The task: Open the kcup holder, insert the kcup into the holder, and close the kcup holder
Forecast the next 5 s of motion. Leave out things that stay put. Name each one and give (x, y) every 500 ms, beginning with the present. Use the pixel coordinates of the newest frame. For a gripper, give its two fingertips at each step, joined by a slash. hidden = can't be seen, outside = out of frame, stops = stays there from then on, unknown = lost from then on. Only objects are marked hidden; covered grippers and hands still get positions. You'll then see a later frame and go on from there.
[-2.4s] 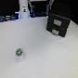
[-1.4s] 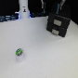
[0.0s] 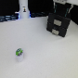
robot gripper: (55, 13)/(65, 16) (55, 19)/(65, 23) (55, 20)/(65, 24) (55, 20)/(65, 24) (55, 19)/(65, 22) (55, 19)/(64, 22) (54, 20)/(64, 23) (54, 21)/(63, 24) (53, 22)/(62, 25) (54, 22)/(62, 25) (54, 23)/(61, 26)

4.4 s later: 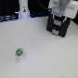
black k-cup holder drawer with silver handle: (59, 21) (58, 22) (58, 23) (58, 25) (57, 27) (57, 29) stops
robot gripper: (54, 22)/(62, 25) (54, 23)/(61, 25) (53, 25)/(61, 27) (52, 29)/(60, 31) (50, 32)/(59, 35) (49, 36)/(58, 38) (46, 36)/(56, 42) (42, 37)/(53, 45) (39, 37)/(50, 48) (35, 39)/(42, 51) (31, 42)/(33, 54)

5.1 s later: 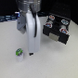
white k-cup with green lid: (19, 55) (19, 55) (19, 55) (19, 55) (19, 55) (19, 55) (20, 53) (24, 43) (33, 29) (42, 18) (51, 13)
robot gripper: (30, 42)/(31, 55) (23, 45)/(22, 58) (17, 48)/(15, 60) (18, 50)/(16, 60) (19, 51)/(18, 60) (20, 52)/(19, 59) (20, 50)/(19, 57) (23, 40)/(24, 47) (31, 25)/(35, 31) (40, 14)/(46, 19) (48, 10)/(54, 14)

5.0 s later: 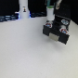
white k-cup with green lid: (51, 13) (57, 13) (60, 13) (61, 16) (59, 19) (59, 20) (59, 18) (59, 19) (58, 20) (58, 21) (57, 23)
robot gripper: (48, 10)/(54, 14) (53, 10)/(61, 12) (57, 11)/(64, 13) (58, 13)/(64, 16) (56, 17)/(63, 20) (56, 18)/(63, 21) (56, 16)/(63, 19) (56, 17)/(63, 19) (55, 18)/(62, 20) (55, 19)/(62, 22) (55, 21)/(61, 24)

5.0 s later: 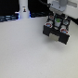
white k-cup with green lid: (57, 23) (57, 25) (57, 25) (57, 25) (57, 25) hidden hidden hidden hidden hidden hidden
black k-cup holder drawer with silver handle: (56, 29) (56, 29) (56, 29) (56, 29) (56, 29) (56, 29) (56, 29) (56, 29) (57, 28) (57, 26) (58, 24)
robot gripper: (55, 21)/(61, 24) (54, 23)/(61, 25) (53, 22)/(65, 25) (52, 23)/(65, 26) (51, 24)/(65, 27) (49, 29)/(64, 33) (47, 36)/(62, 42) (47, 40)/(60, 43) (49, 41)/(61, 42) (52, 38)/(63, 37) (55, 33)/(64, 31)

